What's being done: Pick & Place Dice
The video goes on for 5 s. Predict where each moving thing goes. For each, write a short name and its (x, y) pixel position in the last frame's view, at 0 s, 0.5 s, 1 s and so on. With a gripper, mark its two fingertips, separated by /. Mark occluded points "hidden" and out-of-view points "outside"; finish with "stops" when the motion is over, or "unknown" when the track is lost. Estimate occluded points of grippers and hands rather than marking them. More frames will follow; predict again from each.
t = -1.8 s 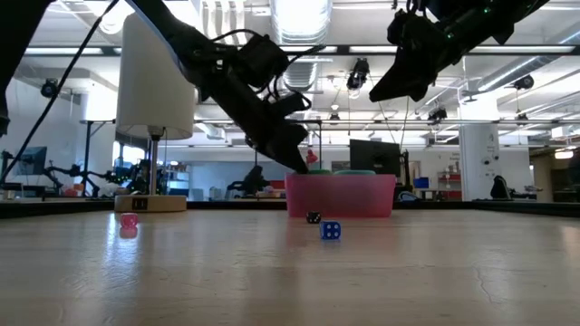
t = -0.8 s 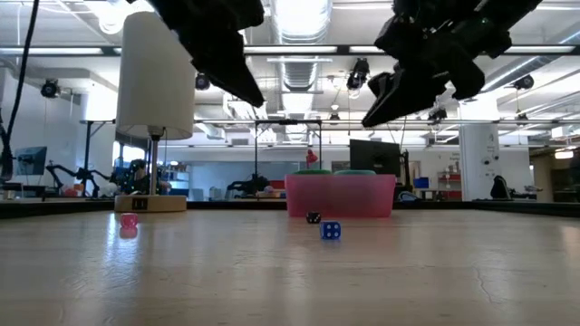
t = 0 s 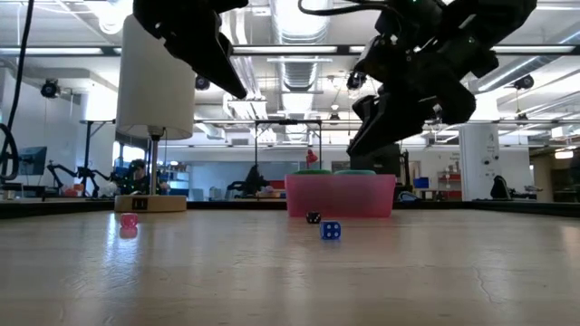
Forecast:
black die: (314, 217) (314, 217) (314, 217) (314, 217) (323, 177) (333, 137) (355, 133) (362, 149) (364, 163) hidden hidden
robot's left gripper: (245, 97)/(240, 90) (248, 93)/(244, 86) (251, 90)/(248, 84) (251, 90)/(248, 83) (251, 91)/(248, 83) (251, 93)/(248, 84) (253, 94)/(250, 87) (255, 92)/(252, 85) (255, 91)/(253, 85) (246, 99)/(243, 93) (189, 162)/(192, 157)
robot's right gripper: (355, 151)/(352, 151) (329, 170)/(321, 169) (320, 208)/(313, 206) (319, 216)/(314, 213) (319, 208)/(317, 207) (329, 143)/(327, 142) (355, 131)/(355, 131) (362, 154)/(362, 153) (363, 166)/(365, 164) (362, 149)/(364, 148) (360, 108)/(357, 109)

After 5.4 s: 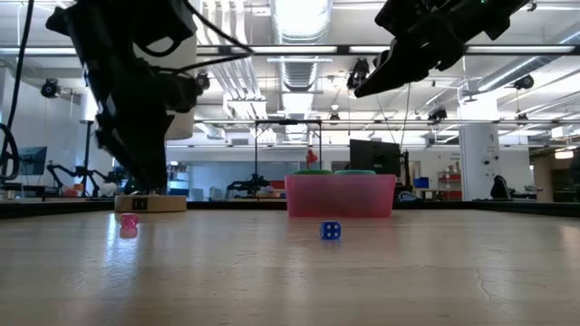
robot's left gripper: (154, 190)/(164, 187) (131, 208)/(144, 206) (122, 226)/(135, 227) (127, 225)/(137, 226) (130, 225)/(132, 226) (177, 190)/(179, 190) (275, 129)/(278, 128) (288, 135)/(291, 133) (302, 158)/(305, 158) (296, 160)/(305, 158) (291, 164)/(303, 162)

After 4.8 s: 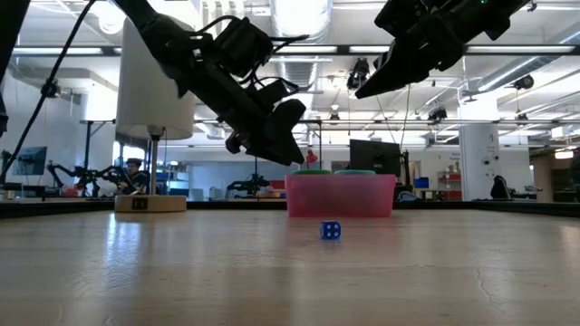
blue die: (330, 230) (330, 230) (330, 230) (330, 230) (330, 230) (330, 230) (331, 230) (333, 231) (335, 232) (339, 204) (345, 159)
robot's left gripper: (291, 164)/(303, 162) (284, 146)/(295, 142) (270, 79)/(272, 68) (246, 61)/(242, 49) (243, 63)/(239, 53) (243, 62)/(240, 52) (244, 63)/(240, 51) (243, 63)/(240, 49) (238, 57)/(234, 42) (238, 51)/(234, 37) (238, 50)/(233, 34)
robot's right gripper: (361, 94)/(359, 95) (361, 94)/(359, 96) (369, 81)/(367, 81) (372, 111)/(370, 112) (372, 151)/(370, 151) (365, 167)/(355, 168) (350, 193)/(332, 192) (357, 230)/(337, 229) (347, 227)/(335, 225) (343, 218)/(338, 217) (339, 130)/(336, 129)

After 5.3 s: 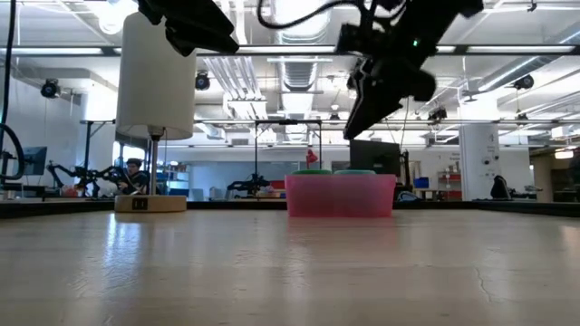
blue die: (349, 134) (366, 158) (365, 158) hidden hidden hidden hidden hidden hidden hidden hidden
robot's left gripper: (238, 49)/(232, 31) (241, 47)/(234, 27) (241, 45)/(235, 26) (241, 44)/(236, 28) (241, 44)/(236, 27) (241, 45)/(235, 26) (231, 61)/(224, 43) (162, 102)/(154, 80) (67, 151)/(56, 122) outside outside
robot's right gripper: (350, 135)/(349, 134) (365, 159)/(366, 159) (365, 159)/(368, 157) (368, 166)/(373, 163) (365, 167)/(370, 165) (362, 174)/(367, 171) (362, 133)/(366, 132) (364, 84)/(364, 85) (368, 73)/(364, 75) stops

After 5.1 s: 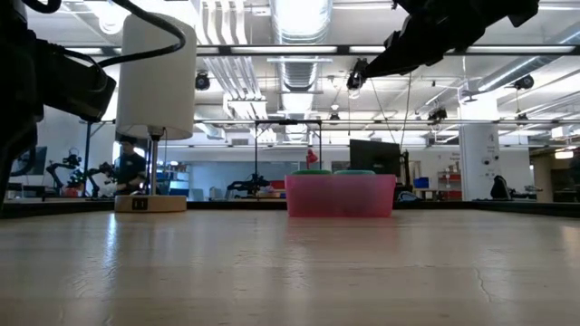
orange-red die: hidden hidden hidden hidden hidden (213, 149) (280, 136) (292, 158) (295, 162) hidden hidden
robot's left gripper: outside outside outside outside outside (189, 158)/(191, 157) (283, 137)/(286, 136) (297, 163)/(301, 162) (292, 164)/(301, 162) (294, 167)/(304, 166) (293, 161)/(301, 160)

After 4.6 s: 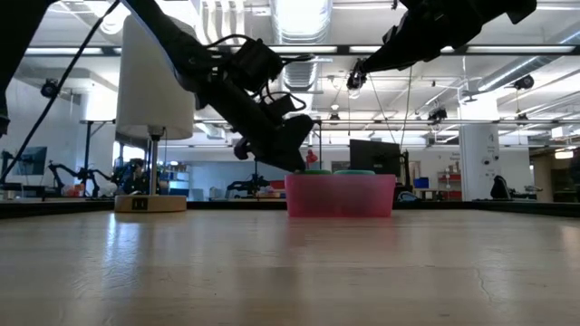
robot's left gripper: (296, 171)/(305, 170) (287, 152)/(296, 150) (231, 123)/(233, 120) (122, 120)/(106, 113) outside outside outside outside outside outside (181, 81)/(180, 80)

